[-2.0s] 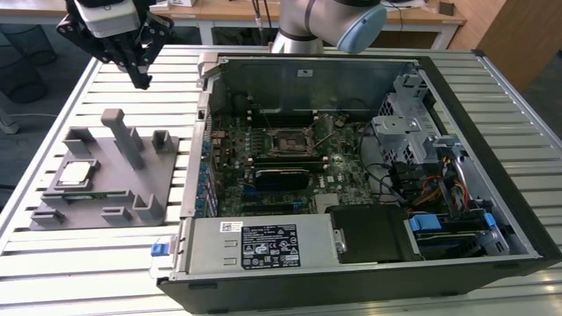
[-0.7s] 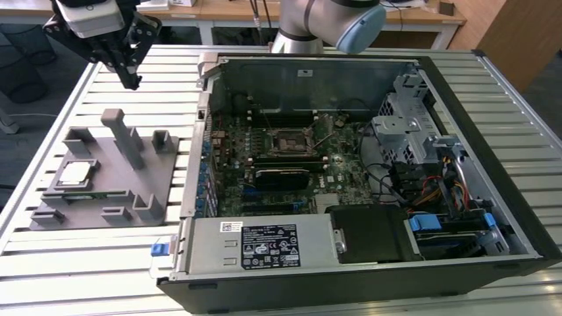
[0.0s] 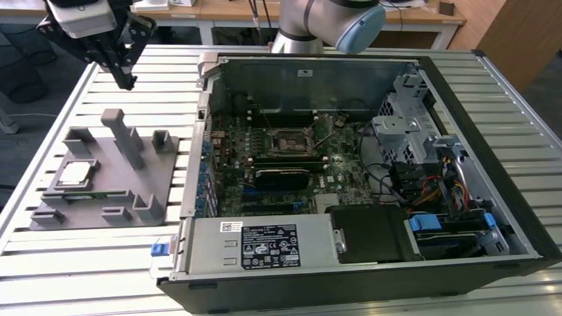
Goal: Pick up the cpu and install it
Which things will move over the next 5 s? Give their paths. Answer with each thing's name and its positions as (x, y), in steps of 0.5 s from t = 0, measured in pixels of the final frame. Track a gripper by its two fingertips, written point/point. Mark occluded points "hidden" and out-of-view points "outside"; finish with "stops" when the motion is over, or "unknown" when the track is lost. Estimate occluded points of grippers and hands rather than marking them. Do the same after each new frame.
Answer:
gripper: (132, 92)/(131, 92) (128, 92)/(128, 92) (125, 93)/(125, 93) (121, 93)/(121, 93) (116, 93)/(116, 93) (113, 93)/(112, 93) (107, 93)/(107, 93) (99, 94)/(98, 94) (94, 94)/(94, 94) (73, 95)/(73, 95) (69, 95)/(68, 95)

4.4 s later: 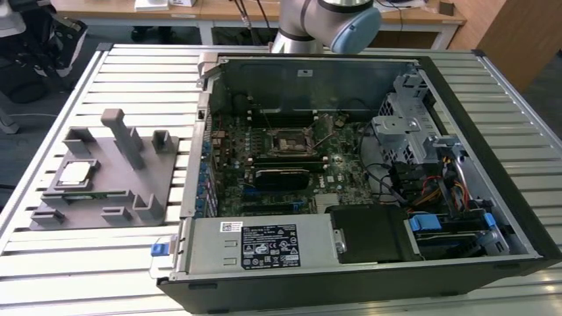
gripper: (78, 95)/(78, 95) (69, 95)/(69, 95) (67, 96)/(66, 96) (61, 97)/(61, 97) (53, 98)/(52, 98) (40, 98)/(40, 98) (30, 99)/(30, 99) (23, 99)/(22, 99) (18, 99)/(17, 99) stops

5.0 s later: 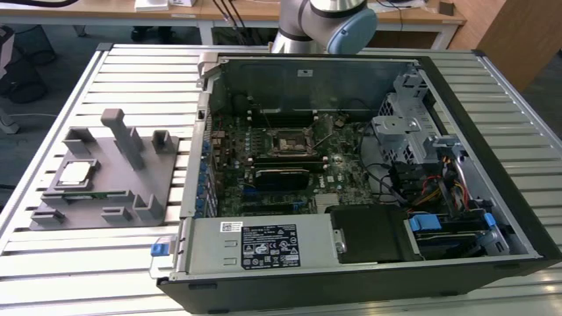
gripper: (14, 100)/(13, 100) (14, 100)/(13, 100) (14, 101)/(14, 101) (15, 102)/(15, 102) (16, 104)/(16, 104) (17, 106)/(17, 106) (18, 107)/(18, 107) (19, 109)/(19, 109) (20, 111)/(20, 111) stops

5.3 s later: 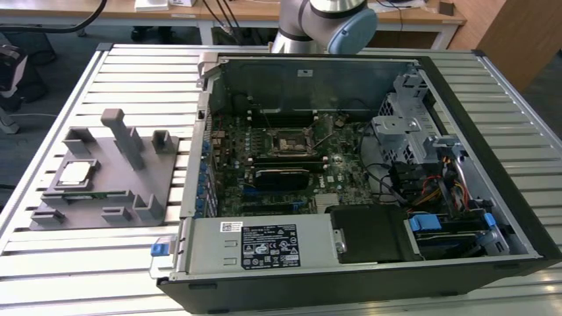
gripper: (22, 114)/(22, 113) (23, 115)/(23, 115) (24, 116)/(23, 116) (31, 119)/(17, 119) (40, 124)/(12, 122) (47, 126)/(8, 124) (49, 130)/(11, 129) (52, 133)/(14, 132) (53, 134)/(15, 133) (54, 136)/(17, 135) (57, 139)/(20, 138)

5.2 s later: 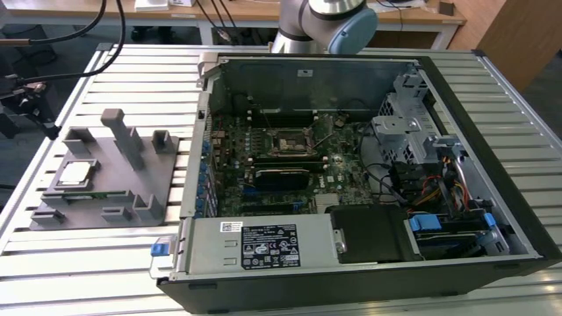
gripper: (58, 140)/(22, 139) (60, 143)/(24, 142) (62, 146)/(27, 145) (65, 148)/(30, 148) (68, 151)/(33, 151) (69, 153)/(35, 153) (71, 155)/(37, 155) stops

